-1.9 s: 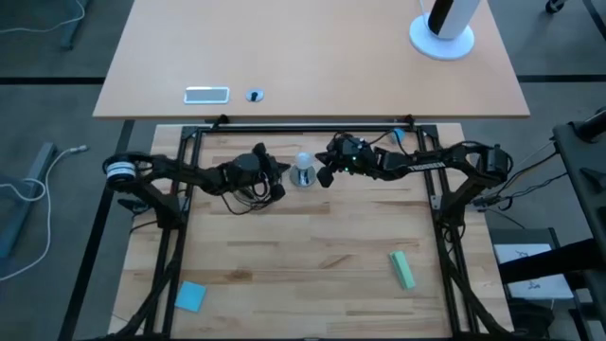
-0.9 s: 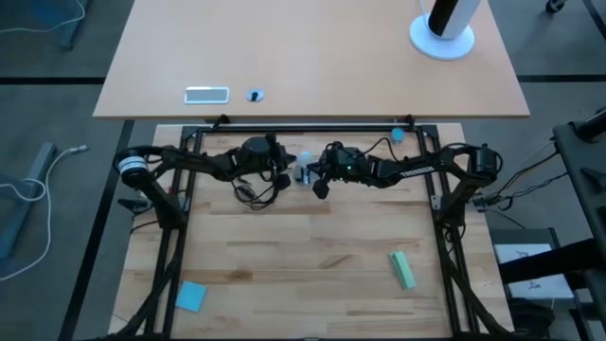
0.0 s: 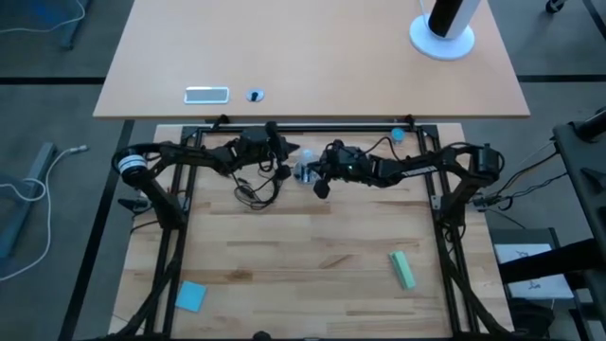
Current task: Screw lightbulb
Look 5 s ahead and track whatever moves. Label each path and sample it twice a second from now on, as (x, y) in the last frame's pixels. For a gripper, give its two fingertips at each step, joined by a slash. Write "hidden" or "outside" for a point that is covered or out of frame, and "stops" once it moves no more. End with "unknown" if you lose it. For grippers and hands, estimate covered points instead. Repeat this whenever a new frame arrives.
robot's left gripper: (298, 147)/(298, 147) (300, 152)/(300, 152) (300, 156)/(300, 156) (300, 162)/(300, 162) (295, 164)/(295, 164) (299, 152)/(299, 152) (302, 160)/(302, 160) (298, 160)/(298, 160) (298, 157)/(298, 157) (298, 148)/(298, 148) (301, 149)/(301, 149)
robot's right gripper: (307, 165)/(307, 165) (314, 163)/(314, 163) (315, 161)/(315, 161) (317, 159)/(317, 159) (320, 162)/(320, 162) (313, 165)/(313, 165) (317, 162)/(317, 162) (322, 170)/(322, 170) (328, 167)/(328, 167) (322, 161)/(322, 161) (315, 158)/(315, 158)

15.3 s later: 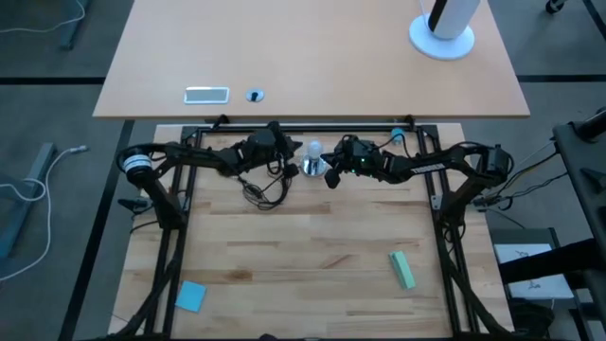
robot's left gripper: (302, 144)/(302, 144) (306, 148)/(306, 148) (308, 148)/(308, 148) (301, 143)/(301, 143) (311, 143)/(311, 143) (309, 148)/(309, 148) (305, 152)/(305, 152) (307, 147)/(307, 147) (304, 153)/(304, 153) (301, 153)/(301, 153) (292, 151)/(292, 151)
robot's right gripper: (321, 156)/(321, 156) (322, 154)/(322, 154) (322, 153)/(322, 153) (323, 152)/(323, 152) (321, 153)/(321, 153) (323, 150)/(323, 150) (325, 154)/(325, 154) (321, 154)/(321, 154) (323, 155)/(323, 155) (327, 161)/(327, 161) (336, 168)/(336, 168)

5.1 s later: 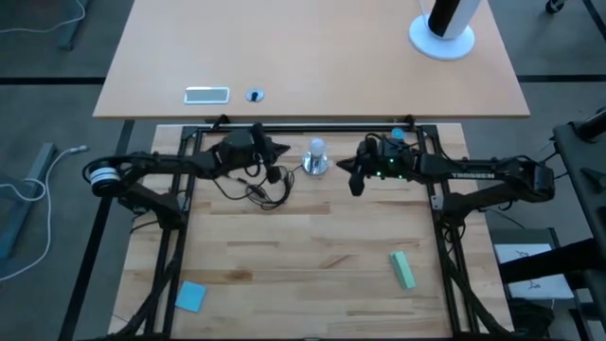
robot's left gripper: (288, 146)/(288, 146) (302, 142)/(302, 142) (313, 141)/(313, 141) (310, 142)/(310, 142) (307, 154)/(307, 154) (302, 183)/(302, 183) (290, 163)/(290, 163) (299, 135)/(299, 135) (317, 136)/(317, 136) (316, 142)/(316, 142) (307, 140)/(307, 140)
robot's right gripper: (338, 162)/(338, 162) (328, 160)/(328, 160) (325, 153)/(325, 153) (328, 153)/(328, 153) (325, 168)/(325, 168) (316, 178)/(316, 178) (333, 154)/(333, 154) (325, 154)/(325, 154) (324, 151)/(324, 151) (327, 147)/(327, 147) (324, 152)/(324, 152)

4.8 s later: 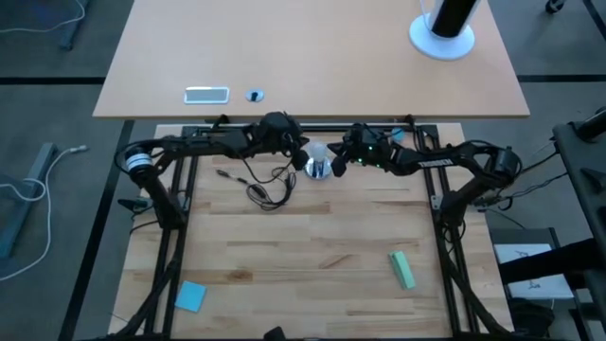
robot's left gripper: (307, 139)/(307, 139) (309, 146)/(309, 146) (312, 151)/(312, 151) (311, 156)/(311, 156) (313, 155)/(313, 155) (315, 150)/(315, 150) (312, 142)/(312, 142) (314, 147)/(314, 147) (307, 152)/(307, 152) (313, 147)/(313, 147) (310, 155)/(310, 155)
robot's right gripper: (327, 147)/(327, 147) (322, 157)/(322, 157) (324, 158)/(324, 158) (331, 160)/(331, 160) (335, 160)/(335, 160) (335, 163)/(335, 163) (328, 159)/(328, 159) (327, 158)/(327, 158) (331, 158)/(331, 158) (329, 156)/(329, 156) (332, 151)/(332, 151)

